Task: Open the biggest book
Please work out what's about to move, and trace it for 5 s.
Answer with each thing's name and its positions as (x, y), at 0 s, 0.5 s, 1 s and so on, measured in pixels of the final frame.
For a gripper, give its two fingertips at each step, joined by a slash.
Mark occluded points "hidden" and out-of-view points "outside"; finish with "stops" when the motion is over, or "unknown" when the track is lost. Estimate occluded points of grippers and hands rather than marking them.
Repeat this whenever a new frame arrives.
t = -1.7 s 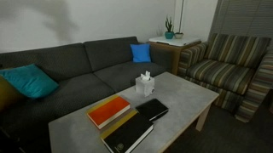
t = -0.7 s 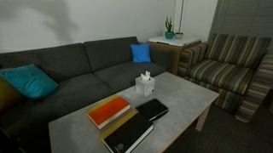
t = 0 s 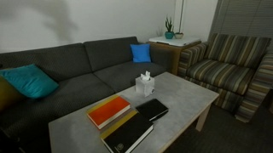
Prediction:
gripper: outside outside outside outside outside (76, 21)/(50, 17) (84, 57)/(59, 51) (84, 91)/(61, 79) (84, 100)/(61, 86) (89, 100)/(65, 87) (113, 119)/(91, 106)

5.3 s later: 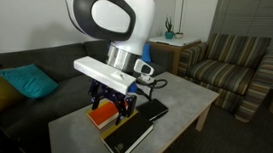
gripper: (118, 123)/(96, 110) (118, 122)/(97, 109) (118, 122)/(97, 109) (118, 122)/(97, 109) (116, 124)/(95, 112) (128, 141)/(107, 128) (129, 138)/(108, 126) (123, 121)/(106, 114) (139, 125)/(123, 121) (143, 127)/(127, 123) (158, 131)/(142, 127)

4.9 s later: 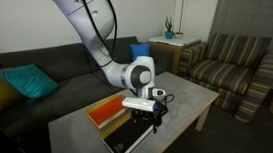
large black book with yellow spine: (127, 133) (127, 133) (127, 133) (127, 133) (127, 133) (126, 133) (124, 133) (121, 131) (119, 130) (117, 129) (116, 127)
gripper: (154, 132)/(138, 127) (165, 134)/(149, 131) (166, 136)/(151, 134) (161, 140)/(155, 138) (152, 140)/(152, 140) (145, 138)/(145, 138) (143, 134)/(143, 134) (138, 127)/(138, 127) (133, 120)/(132, 120) (124, 112)/(124, 112) (118, 105)/(118, 105)

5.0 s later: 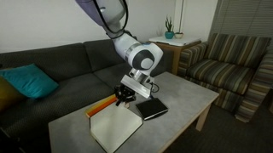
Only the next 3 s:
large black book with yellow spine: (116, 127) (112, 123) (110, 122) (111, 123) stops
gripper: (118, 105)/(118, 105) (107, 102)/(107, 102) (102, 100)/(102, 100) (100, 111)/(100, 111) (107, 112)/(107, 112) (124, 108)/(121, 107) (136, 98)/(125, 99)

